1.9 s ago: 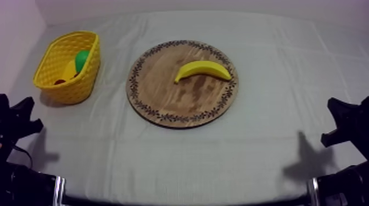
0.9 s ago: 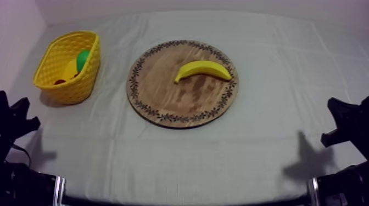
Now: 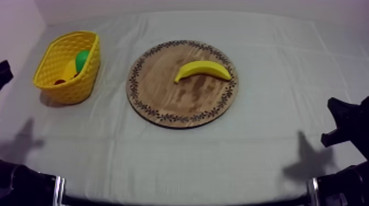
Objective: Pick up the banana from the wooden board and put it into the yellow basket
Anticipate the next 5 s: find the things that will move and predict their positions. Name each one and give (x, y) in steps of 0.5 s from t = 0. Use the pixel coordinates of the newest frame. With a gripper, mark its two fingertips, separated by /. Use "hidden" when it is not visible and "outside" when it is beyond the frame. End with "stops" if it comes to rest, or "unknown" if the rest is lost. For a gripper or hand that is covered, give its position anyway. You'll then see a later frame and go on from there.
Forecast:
robot's left gripper: (8, 67)/(8, 67) (13, 17)/(13, 17) outside outside outside outside (201, 13)/(201, 13) (200, 14)/(202, 16) (186, 8)/(202, 31) (178, 10)/(193, 35) (176, 21)/(189, 46)

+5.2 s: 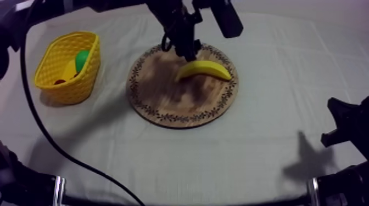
yellow banana: (203, 68) (203, 68) (203, 68) (203, 68) (203, 68) (203, 68) (202, 68) (198, 61) (181, 41) (141, 29) (86, 6)
robot's left gripper: (177, 29)/(190, 53) (185, 46)/(196, 69) (188, 49)/(199, 71) (189, 53)/(199, 74) (191, 55)/(201, 75) (192, 56)/(201, 76) (192, 60)/(197, 72) (189, 56)/(194, 66) (168, 32)/(174, 42) (129, 25)/(136, 36) outside/(89, 5)

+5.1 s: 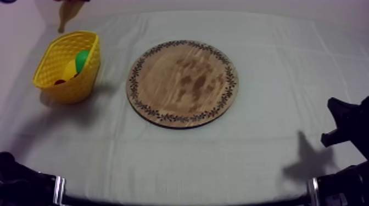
yellow banana: (74, 1) hidden hidden (56, 37) (54, 44) (60, 57) (71, 70) stops
green toy fruit: (83, 62) (83, 62) (83, 62) (83, 62) (83, 62) (82, 62) (79, 63) (76, 65) stops
robot's left gripper: outside outside (48, 1)/outside (46, 35)/(58, 32) (43, 53)/(55, 50) (37, 55)/(56, 51) (33, 47)/(54, 43) (25, 19)/(26, 18) (5, 41)/(5, 41) (8, 79)/(8, 79) (20, 93)/(20, 93)

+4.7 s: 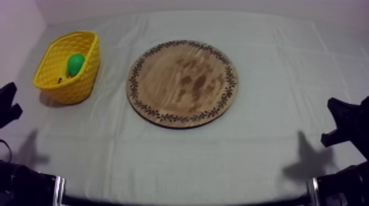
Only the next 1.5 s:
robot's left gripper: (13, 87)/(13, 87) (26, 98)/(26, 98) (28, 102)/(28, 102) (24, 102)/(24, 102)

